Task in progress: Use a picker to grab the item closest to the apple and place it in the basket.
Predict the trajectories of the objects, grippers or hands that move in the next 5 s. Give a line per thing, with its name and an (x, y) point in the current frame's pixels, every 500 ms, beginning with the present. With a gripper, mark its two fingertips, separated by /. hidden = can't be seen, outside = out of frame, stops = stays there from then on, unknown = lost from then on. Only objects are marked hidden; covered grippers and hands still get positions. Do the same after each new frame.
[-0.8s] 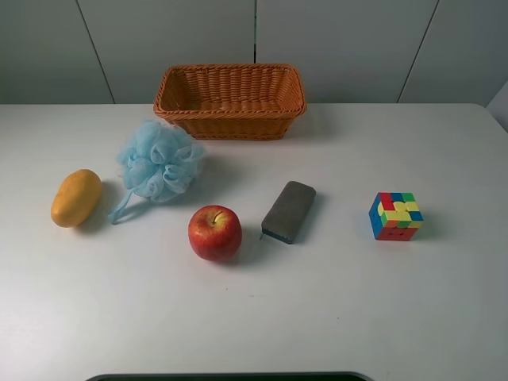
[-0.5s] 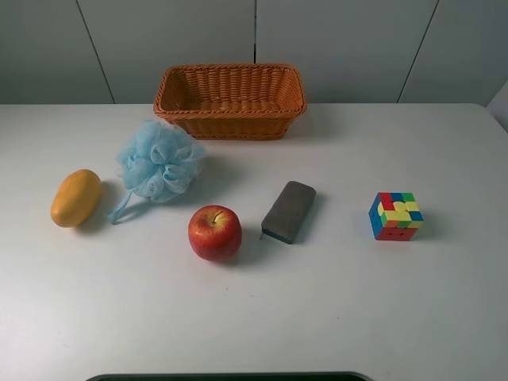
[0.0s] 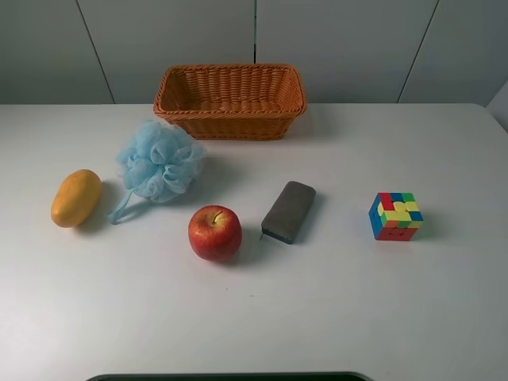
grey and blue board eraser: (289, 212) (289, 212) (289, 212) (289, 212) (289, 212) (289, 212) (289, 212) (289, 213) (295, 199) (306, 168) (292, 105)
black robot gripper: outside outside outside (289, 135)/(361, 151) (276, 164)/(342, 183) (266, 193)/(325, 213) (263, 202)/(320, 222) (268, 206)/(313, 223) (278, 195)/(313, 206) (286, 167)/(326, 175) (272, 106)/(310, 110)

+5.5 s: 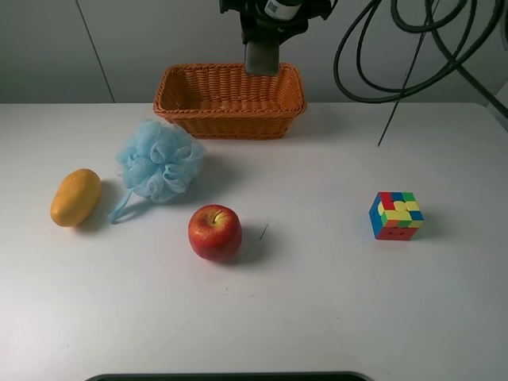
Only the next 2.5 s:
grey and blue board eraser: (263, 49) (254, 69) (253, 98) (252, 105) stops
black robot gripper: (245, 49)/(279, 52) (232, 49)/(271, 51) (224, 54)/(271, 55) (267, 52)/(326, 45) (328, 47)/(400, 31) (389, 43)/(473, 17)

